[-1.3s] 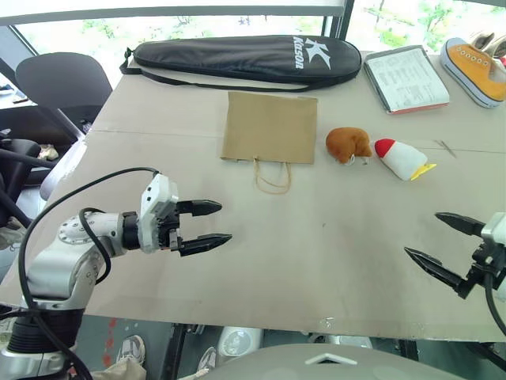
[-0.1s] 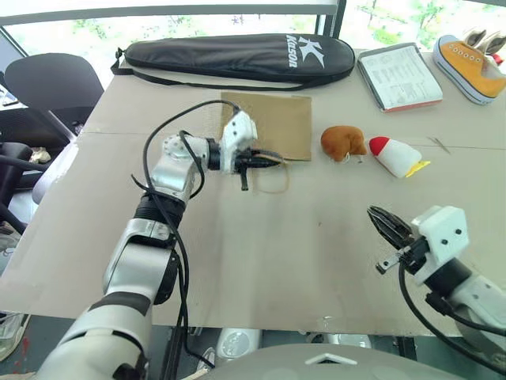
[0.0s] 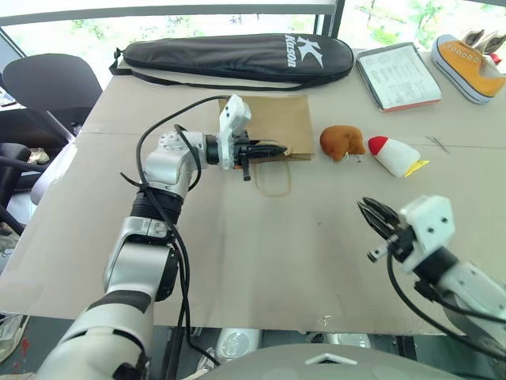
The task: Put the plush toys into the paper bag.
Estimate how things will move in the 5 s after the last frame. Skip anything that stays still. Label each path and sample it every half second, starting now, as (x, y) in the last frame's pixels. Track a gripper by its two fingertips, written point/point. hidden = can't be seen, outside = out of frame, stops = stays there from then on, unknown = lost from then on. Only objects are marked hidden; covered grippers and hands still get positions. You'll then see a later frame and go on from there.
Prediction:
brown paper bag: (266, 129) (261, 142) (257, 154) (253, 164) (251, 162) (248, 155) (244, 148) (244, 148) (246, 147) stops
brown plush toy: (343, 142) (343, 142) (343, 142) (343, 142) (343, 142) (343, 142) (343, 142) (348, 136) (334, 107) (298, 98) (282, 115)
left gripper: (287, 147)/(287, 150) (286, 136)/(286, 139) (285, 124)/(285, 128) (287, 112)/(288, 116) (266, 77)/(268, 81) (226, 44)/(229, 50) (232, 55)/(235, 59) (233, 53)/(236, 57) (240, 53)/(243, 58) (251, 51)/(254, 55) (256, 51)/(259, 56)
right gripper: (357, 203)/(363, 198) (329, 192)/(334, 187) (301, 181)/(305, 176) (267, 169)/(270, 165) (259, 176)/(262, 172) (283, 175)/(285, 171) (290, 124)/(320, 89) (333, 139)/(345, 122) (335, 123)/(342, 113) (301, 120)/(309, 110) (282, 131)/(288, 120)

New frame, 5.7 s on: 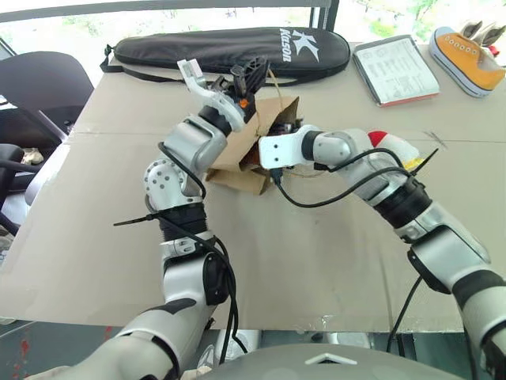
brown paper bag: (253, 146) (255, 145) (236, 131) (240, 133) (215, 152) (236, 164) (240, 171) (238, 176) (235, 172) stops
brown plush toy: (263, 149) (270, 160) (262, 139) (267, 142) hidden (270, 173) hidden hidden hidden hidden (259, 180)
red and white plush toy: (397, 156) hidden (397, 156) (397, 156) (341, 75) (293, 116) hidden (270, 169) (265, 166) (261, 161) (258, 157)
left gripper: (266, 57)/(269, 62) (256, 51)/(259, 56) (229, 0)/(235, 0) (220, 43)/(225, 47) (232, 53)/(236, 59) (267, 46)/(271, 53) (289, 50)/(293, 57) (291, 60)/(295, 67) (293, 65)/(296, 71) (293, 68)/(296, 74) (290, 73)/(293, 78)
right gripper: (256, 152)/(262, 136) (289, 155)/(299, 112) (395, 138)/(436, 110) (387, 164)/(399, 142) (345, 90)/(353, 78) (299, 124)/(303, 113) (265, 152)/(268, 139) (270, 186)/(266, 153) (284, 191)/(282, 161) (298, 187)/(301, 170) (307, 177)/(311, 173)

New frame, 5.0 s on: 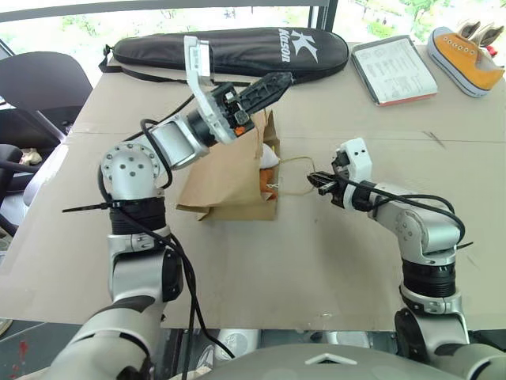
brown paper bag: (233, 169) (234, 165) (235, 161) (235, 162) (248, 159) (303, 142) (348, 146) (332, 135) (349, 142) (374, 166) (368, 161)
brown plush toy: (259, 180) (258, 175) (258, 170) (259, 171) (273, 169) (307, 161) (342, 161) (338, 156) (338, 154) hidden hidden
red and white plush toy: (258, 157) (257, 152) (256, 147) (257, 148) (271, 145) (312, 131) (348, 142) (338, 135) (340, 135) hidden hidden
left gripper: (290, 73)/(293, 78) (289, 73)/(291, 78) (288, 74)/(290, 78) (288, 97)/(289, 100) (285, 96)/(287, 99) (280, 43)/(281, 47) (323, 82)/(326, 85) (285, 97)/(293, 105) (279, 101)/(286, 121) (286, 138)/(285, 169) (329, 143)/(323, 189)
right gripper: (307, 177)/(311, 173) (315, 172)/(329, 169) (323, 168)/(347, 165) (305, 165)/(315, 162) (307, 140)/(312, 138) (353, 91)/(359, 88) (375, 110)/(387, 108) (389, 154)/(429, 135) (379, 198)/(416, 178) (364, 202)/(398, 184) (346, 175)/(374, 162)

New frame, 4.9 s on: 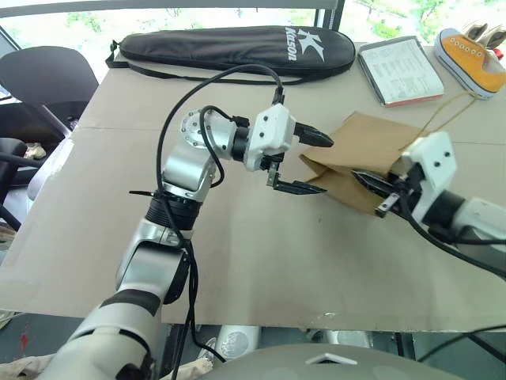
brown paper bag: (369, 161) (365, 159) (367, 157) (375, 154) (377, 153) (377, 153) (383, 153) (386, 145) (369, 107) (325, 152) (317, 164)
left gripper: (334, 144)/(327, 191) (312, 139)/(308, 183) (315, 148)/(310, 187) (333, 159)/(324, 192) (340, 148)/(333, 185) (345, 150)/(336, 187) (361, 165)/(346, 196) (367, 167)/(361, 176) (345, 121)/(342, 124) (291, 154)/(288, 152) (276, 152)/(271, 147)
right gripper: (351, 172)/(379, 161) (324, 185)/(351, 165) (335, 209)/(360, 182) (369, 226)/(393, 197) (392, 210)/(422, 182) (468, 204)/(490, 175) (464, 210)/(488, 174) (452, 214)/(479, 177) (435, 208)/(465, 172) (399, 215)/(426, 180) (386, 225)/(411, 191)

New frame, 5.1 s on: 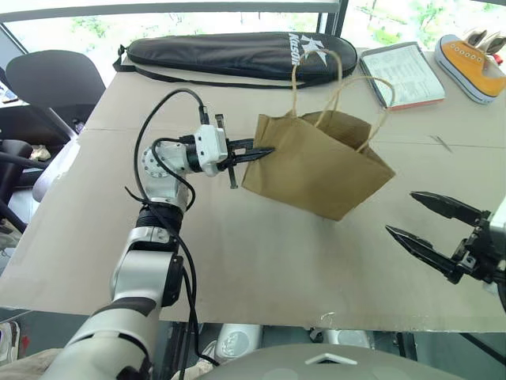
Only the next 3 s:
brown paper bag: (317, 163) (303, 176) (287, 190) (283, 195) (281, 192) (296, 187) (309, 184)
left gripper: (275, 149)/(270, 143) (265, 174)/(259, 167) (253, 193)/(248, 184) (251, 198)/(246, 188) (247, 187)/(242, 178) (265, 180)/(256, 167) (281, 183)/(267, 162)
right gripper: (385, 226)/(410, 193) (372, 211)/(400, 182) (340, 202)/(361, 166) (327, 195)/(342, 161) (317, 188)/(330, 177) (340, 176)/(352, 168) (355, 172)/(368, 164)

